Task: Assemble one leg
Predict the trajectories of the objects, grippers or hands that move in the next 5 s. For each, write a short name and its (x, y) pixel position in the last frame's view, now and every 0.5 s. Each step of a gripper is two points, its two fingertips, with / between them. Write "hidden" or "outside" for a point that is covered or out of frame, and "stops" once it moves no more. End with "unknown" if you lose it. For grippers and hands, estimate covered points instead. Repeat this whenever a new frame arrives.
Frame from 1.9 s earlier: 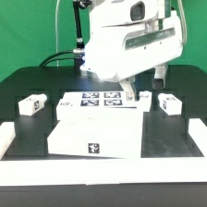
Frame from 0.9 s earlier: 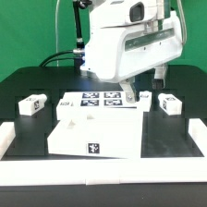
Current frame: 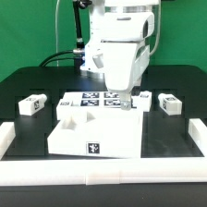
white square tabletop: (98, 133) (98, 133) (98, 133) (98, 133) (98, 133) (97, 133) (137, 133) (143, 133) (150, 135) (156, 139) (157, 142)
gripper: (127, 107)/(134, 96) (119, 107)/(124, 96) (105, 120)/(109, 108) (106, 122)/(110, 109) (107, 117)/(108, 115) (107, 117)/(108, 115) (122, 119)/(122, 118) (134, 120)/(133, 119) (139, 121)/(138, 120) (148, 125)/(148, 124) (150, 127)/(148, 124)

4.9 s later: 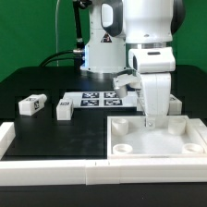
gripper: (149, 126)/(148, 125) (151, 130)/(146, 121) (149, 129)/(144, 119) (149, 112)/(147, 105) (142, 113)/(153, 105) (141, 107)/(168, 102) (157, 104)/(183, 99) (159, 103)/(184, 97) (163, 100)/(188, 93) (162, 106)/(187, 99) (159, 110)/(182, 104)

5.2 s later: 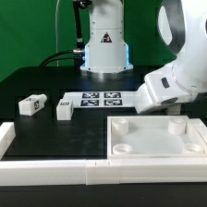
white table leg with tags: (170, 104) (172, 96) (175, 88) (175, 82) (169, 84) (167, 89) (177, 74) (174, 79) (174, 80) (175, 80) (194, 90)
gripper: (162, 110)/(179, 105) (165, 109)/(176, 106) (168, 91)/(180, 88) (173, 88)/(185, 85) (167, 88)/(179, 86) (161, 90)/(174, 88) (171, 74)/(185, 71) (167, 78)/(182, 76) (167, 78)/(182, 76) (167, 78)/(182, 76) (188, 87)/(204, 84)

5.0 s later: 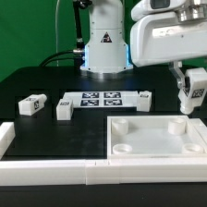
white square tabletop: (157, 142) (157, 142) (157, 142) (157, 142) (155, 141) (153, 141) stops
white table leg with tags: (194, 90) (195, 94) (200, 103) (202, 109) (198, 121) (196, 127) (196, 128) (193, 127) (192, 129) stops
gripper: (188, 87)/(204, 84) (189, 90)/(205, 88) (195, 97)/outside (199, 104)/outside (193, 113)/outside (191, 120)/outside (190, 121)/(205, 119) (180, 123)/outside (179, 119)/outside (181, 121)/outside (182, 127)/outside

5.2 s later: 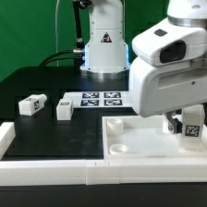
white square tabletop: (152, 142) (152, 142) (151, 141) (155, 141) (157, 142) stops
white table leg with tags: (192, 129) (192, 129) (190, 128) (193, 129) (195, 130) (197, 130) stops
gripper: (180, 129)/outside (173, 134)/outside (183, 131)/(201, 126) (181, 130)/(201, 129) (184, 127)/(200, 133) (182, 124)/(199, 135) (175, 122)/outside (176, 127)/outside (182, 128)/outside (188, 126)/(205, 124) (193, 123)/outside

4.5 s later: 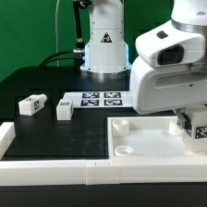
white table leg with tags: (197, 131) (198, 130) (198, 130) (197, 131) (195, 131) (194, 131) (192, 131) (194, 131) (196, 131) stops
gripper: (188, 126)/(205, 124) (193, 123)/outside (197, 122)/outside (185, 120)/outside (181, 130)/outside (179, 133)/outside (186, 130)/(203, 125) (183, 128)/(203, 130) (187, 125)/(201, 133) (181, 123)/outside (174, 126)/outside

